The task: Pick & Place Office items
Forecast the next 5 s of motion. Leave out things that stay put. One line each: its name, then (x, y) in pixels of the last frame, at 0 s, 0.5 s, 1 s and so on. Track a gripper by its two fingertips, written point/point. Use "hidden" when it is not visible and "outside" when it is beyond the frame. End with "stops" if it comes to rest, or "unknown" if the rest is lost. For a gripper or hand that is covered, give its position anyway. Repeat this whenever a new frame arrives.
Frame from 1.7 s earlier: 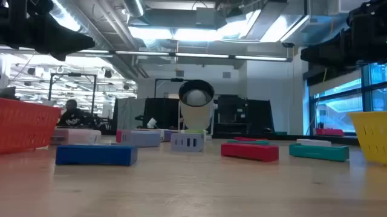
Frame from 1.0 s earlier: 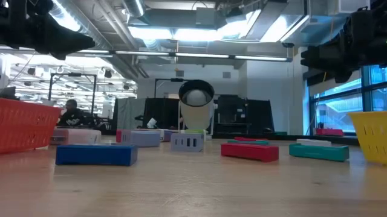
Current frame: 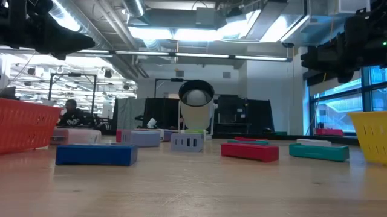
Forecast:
white rectangular case: (314, 143) (314, 143) (314, 143) (314, 143) (314, 143) (314, 143) (314, 143) (314, 143) (312, 143) (309, 142) (304, 136)
robot's left gripper: (95, 45)/(93, 42) (95, 45)/(93, 42) (95, 42)/(92, 37) (96, 43)/(93, 38) (95, 42)/(92, 37) (94, 40)/(90, 33) stops
robot's right gripper: (300, 58)/(301, 64) (300, 56)/(300, 62) (301, 36)/(306, 45) (292, 59)/(303, 67) (312, 100)/(327, 101) (306, 113)/(328, 113) (299, 129)/(320, 127) (300, 142)/(321, 141) (303, 149)/(322, 149) (303, 147)/(315, 147) (299, 145)/(310, 145)

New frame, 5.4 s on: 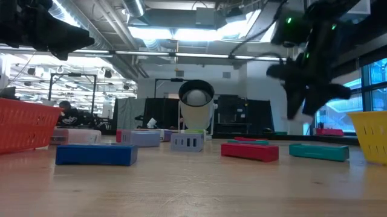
white rectangular case: (301, 115) (322, 88) (355, 73) (383, 75) hidden hidden hidden hidden hidden hidden hidden
robot's left gripper: (94, 42)/(89, 36) (94, 41)/(88, 34) (93, 41)/(88, 34) (93, 39)/(87, 31) (93, 36)/(88, 28) (93, 36)/(88, 28) (93, 36)/(88, 28) (93, 36)/(88, 28) (94, 38)/(89, 29) (95, 39)/(89, 29) (100, 39)/(94, 30)
robot's right gripper: (289, 118)/(300, 121) (298, 68)/(307, 78) (362, 60)/(371, 73) outside outside outside outside (350, 46)/(358, 65) (286, 75)/(297, 81) (261, 81)/(271, 87) (250, 103)/(260, 107)

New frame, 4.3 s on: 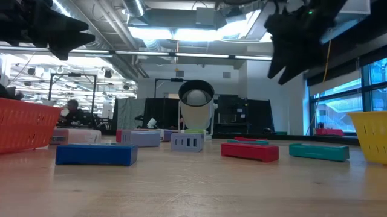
red rectangular case: (250, 140) (250, 140) (250, 140) (250, 140) (250, 140) (250, 140) (249, 140) (249, 139) (247, 126) (269, 88) (304, 67)
robot's left gripper: (95, 38)/(89, 28) (97, 32)/(91, 21) (103, 43)/(100, 35) (112, 57)/(112, 50) (122, 60)/(121, 53) (124, 63)/(124, 57) stops
robot's right gripper: (267, 78)/(278, 84) (255, 93)/(265, 98) (248, 117)/(258, 120) (244, 126)/(253, 129) (244, 130)/(254, 134) (246, 144)/(256, 146) (247, 145)/(254, 146) (249, 143)/(255, 144) (243, 124)/(249, 127) (256, 78)/(261, 84) (299, 65)/(304, 73)

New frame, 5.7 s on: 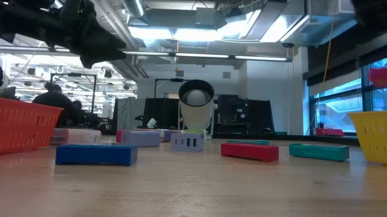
robot's left gripper: (127, 57)/(127, 47) (135, 61)/(136, 53) (142, 63)/(145, 58) (147, 61)/(150, 54) (148, 62)/(150, 55) (153, 71)/(156, 64) (172, 90)/(177, 84) (180, 111)/(186, 111) (187, 119)/(192, 118) (189, 129)/(196, 129) (192, 129)/(198, 127)
robot's right gripper: outside outside outside outside outside (369, 72)/(377, 84) (302, 71)/(312, 76) (292, 72)/(302, 76) (291, 72)/(301, 76) (289, 71)/(298, 74) (282, 67)/(291, 71)

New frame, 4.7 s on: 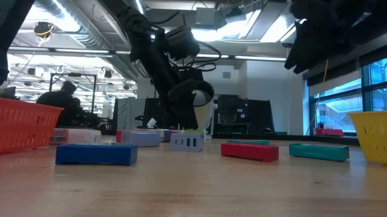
light green translucent box: (195, 136) (197, 136) (193, 136) (192, 136) (192, 136) (197, 119) (181, 55) (131, 48) (70, 50) (21, 68) hidden
robot's left gripper: (189, 129)/(196, 129) (191, 129)/(198, 128) (192, 143)/(200, 143) (197, 139)/(205, 140) (198, 140)/(202, 140) (206, 119)/(211, 117) (190, 53)/(193, 47) (135, 57)/(135, 51) (77, 57)/(73, 49) (21, 80)/(11, 71) (5, 113)/outside
robot's right gripper: (285, 68)/(294, 73) (283, 68)/(291, 72) (277, 63)/(284, 69) (278, 63)/(285, 69) (277, 63)/(284, 69) (277, 62)/(284, 69) (274, 61)/(281, 66) (271, 62)/(278, 67) (266, 58)/(274, 64) (260, 52)/(269, 60) (257, 48)/(266, 57)

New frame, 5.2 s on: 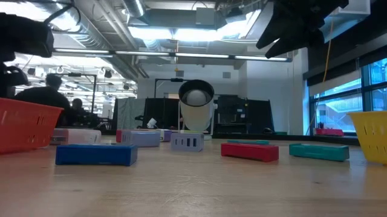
pinkish-red box: (129, 136) (129, 136) (129, 136) (129, 136) (129, 136) (129, 136) (130, 136) (134, 130) (139, 129) stops
robot's left gripper: (1, 124)/outside (10, 128)/outside (19, 116)/outside (74, 77)/(63, 73) (109, 92)/(104, 97) (120, 116)/(111, 119) (127, 121)/(117, 122) (127, 130)/(117, 132) (127, 132)/(118, 134) (136, 125)/(130, 125) (138, 129)/(133, 130)

